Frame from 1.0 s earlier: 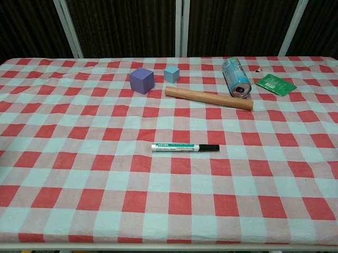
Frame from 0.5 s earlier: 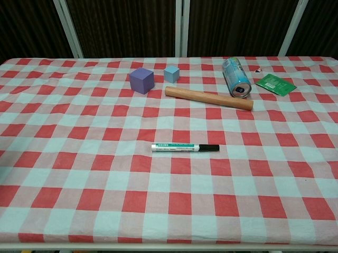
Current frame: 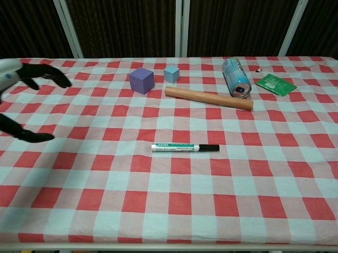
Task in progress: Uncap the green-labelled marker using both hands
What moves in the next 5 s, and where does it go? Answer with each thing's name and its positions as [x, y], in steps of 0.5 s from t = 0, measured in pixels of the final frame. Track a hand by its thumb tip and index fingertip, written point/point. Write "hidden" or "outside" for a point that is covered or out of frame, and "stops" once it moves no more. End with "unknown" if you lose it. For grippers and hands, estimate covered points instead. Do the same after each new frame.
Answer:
green-labelled white marker: [180, 148] [180, 148] [180, 148] [180, 148] [180, 148] [182, 141] [197, 125] [212, 114] [213, 105] stops
black marker cap: [209, 148] [209, 148] [209, 148] [209, 148] [209, 146] [209, 136] [226, 119] [242, 110] [242, 101] stops
left robot hand: [53, 137]/[70, 85] [148, 149]/[160, 120] [173, 149]/[181, 128] [163, 155]/[171, 138] [164, 155]/[169, 143] [168, 149]/[170, 138] [182, 135]/[184, 124] [195, 123]/[197, 112] [195, 113]/[198, 102] stops
right robot hand: outside outside outside outside outside outside [337, 108]/[330, 61] [282, 107]/[270, 72] [247, 112]/[238, 91] [241, 113]/[234, 95] [237, 111]/[233, 96]

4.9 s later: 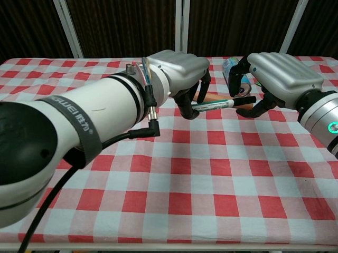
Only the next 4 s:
green-labelled white marker: [215, 105] [214, 106] [214, 106] [215, 106] [205, 105] [185, 109] [169, 115] [161, 124] [160, 129]
black marker cap: [245, 101] [244, 102] [244, 103] [247, 102] [257, 104] [266, 122] stops
left robot hand: [196, 113]/[199, 103] [196, 114]/[198, 104] [197, 114]/[199, 104] [197, 114]/[199, 103] [188, 114]/[190, 104] [169, 118]/[172, 107] [155, 123]/[158, 112] [143, 127]/[150, 110] [89, 110]/[94, 68]
right robot hand: [237, 111]/[233, 95] [236, 110]/[234, 97] [236, 110]/[235, 99] [239, 109]/[241, 99] [248, 109]/[256, 100] [264, 122]/[264, 110] [287, 123]/[280, 90] outside outside

